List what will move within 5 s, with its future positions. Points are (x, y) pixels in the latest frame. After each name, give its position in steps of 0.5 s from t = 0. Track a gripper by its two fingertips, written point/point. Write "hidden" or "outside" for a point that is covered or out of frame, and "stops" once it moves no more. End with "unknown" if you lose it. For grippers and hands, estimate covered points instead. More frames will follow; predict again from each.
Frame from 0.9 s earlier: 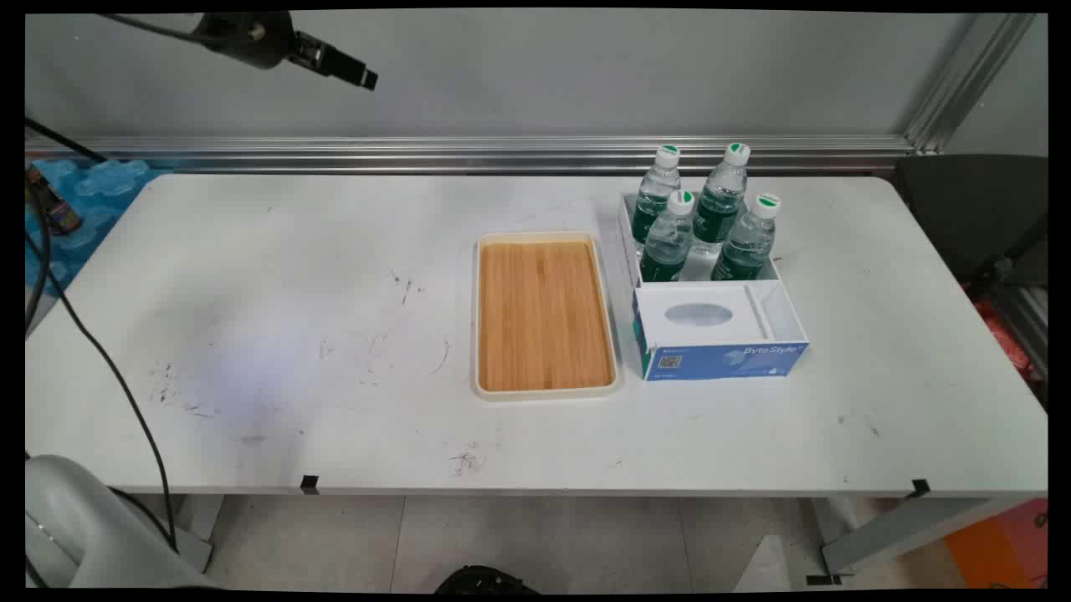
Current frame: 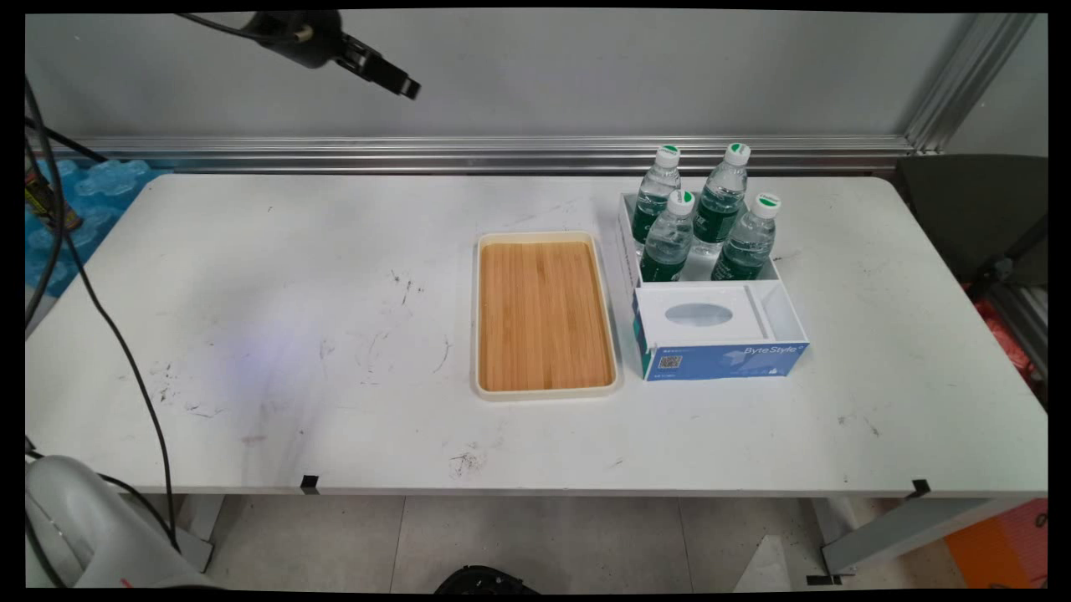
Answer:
water bottle with green label: (656, 197) (656, 197) (656, 197) (656, 197) (656, 197) (656, 197) (656, 197) (659, 194) (661, 184) (664, 159) (644, 134)
black robot gripper: (413, 94)/(417, 85) (457, 125)/(434, 85) (505, 149)/(499, 104) (553, 168)/(557, 125) (596, 185)/(600, 143) (639, 202)/(642, 162) (656, 210)/(661, 168) (665, 203)/(670, 177) (669, 194)/(674, 168) (676, 171)/(677, 146) (657, 147)/(660, 122)

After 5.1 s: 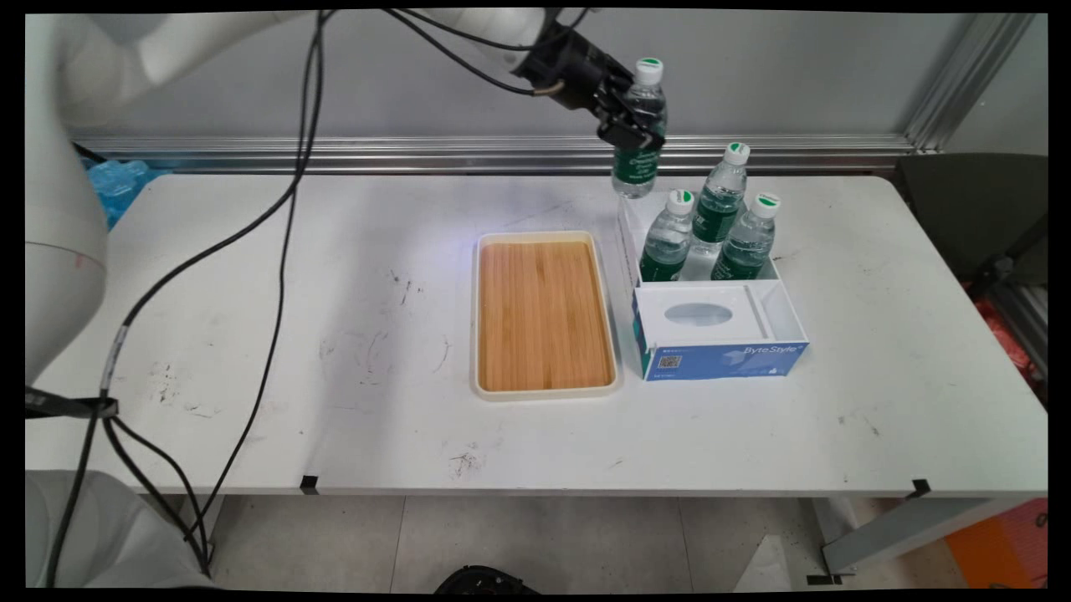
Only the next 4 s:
water bottle with green label: (641, 130) (580, 129) (516, 158) (482, 192) (489, 206) (501, 209) (509, 214) stops
black robot gripper: (654, 144)/(658, 119) (596, 139)/(598, 114) (534, 169)/(532, 144) (501, 203)/(497, 178) (508, 215)/(505, 188) (520, 218)/(519, 193) (530, 224)/(530, 199) (532, 225)/(531, 197) (525, 231)/(517, 186)

